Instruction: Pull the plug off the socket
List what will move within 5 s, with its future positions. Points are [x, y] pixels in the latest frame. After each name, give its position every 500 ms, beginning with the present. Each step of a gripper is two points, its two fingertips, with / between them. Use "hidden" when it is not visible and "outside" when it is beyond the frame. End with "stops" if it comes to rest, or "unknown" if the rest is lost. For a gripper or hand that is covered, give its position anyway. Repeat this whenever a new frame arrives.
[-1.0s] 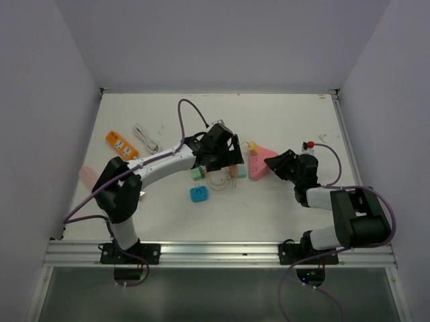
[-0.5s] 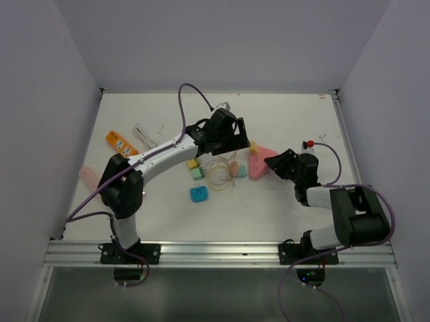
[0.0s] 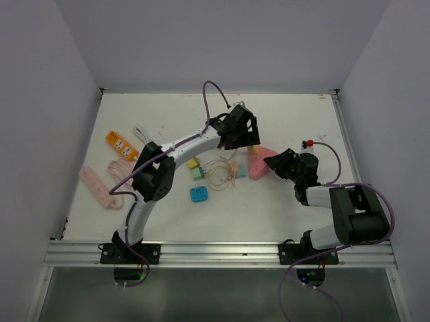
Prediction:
pink triangular socket: [260, 162] [259, 162] [256, 163] [255, 162] [256, 161] [256, 161] [256, 161] [267, 153] [244, 139] [187, 136] [168, 135]
amber plug with cable: [253, 147] [253, 148] [248, 151] [240, 144] [226, 138] hidden [219, 162] stops
robot's left gripper: [237, 147]/[258, 143] [247, 151]/[256, 149] [245, 153]/[251, 151] [238, 152]/[244, 150] [224, 137]/[230, 134] [210, 160]/[216, 158] [201, 157]/[222, 151] [174, 139]/[198, 134] [125, 150]/[151, 143] [123, 152]/[150, 145] [118, 152]/[144, 144]
robot's right gripper: [266, 160]/[270, 163] [266, 159]/[269, 162] [263, 161]/[267, 164] [259, 162]/[263, 165] [262, 160]/[266, 163] [262, 160]/[266, 163] [262, 160]/[266, 163] [280, 160]/[285, 163] [247, 131]/[253, 132] [186, 131]/[192, 131] [165, 132]/[170, 132]

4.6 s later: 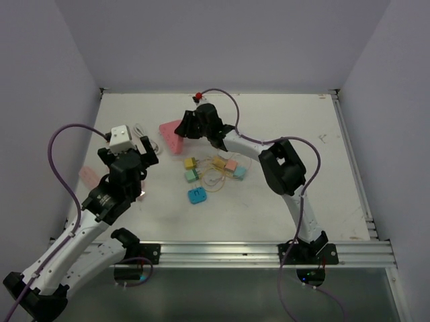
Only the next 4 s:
pink triangular socket: [173, 135] [166, 135] [162, 135] stops
robot's left gripper: [121, 152]/[148, 144] [117, 152]/[144, 144] [118, 152]/[145, 144] [118, 152]/[145, 144] [117, 152]/[144, 144] [86, 146]/[115, 133] [55, 158]/[85, 145] [30, 172]/[59, 155] [30, 172]/[58, 155]
robot's right gripper: [177, 131]/[182, 131] [163, 130]/[168, 131] [165, 134]/[182, 135] [216, 99]/[237, 101] [292, 114]/[319, 120] [327, 132]/[357, 139] [344, 145]/[377, 151] [342, 144]/[375, 151] [341, 143]/[374, 149]

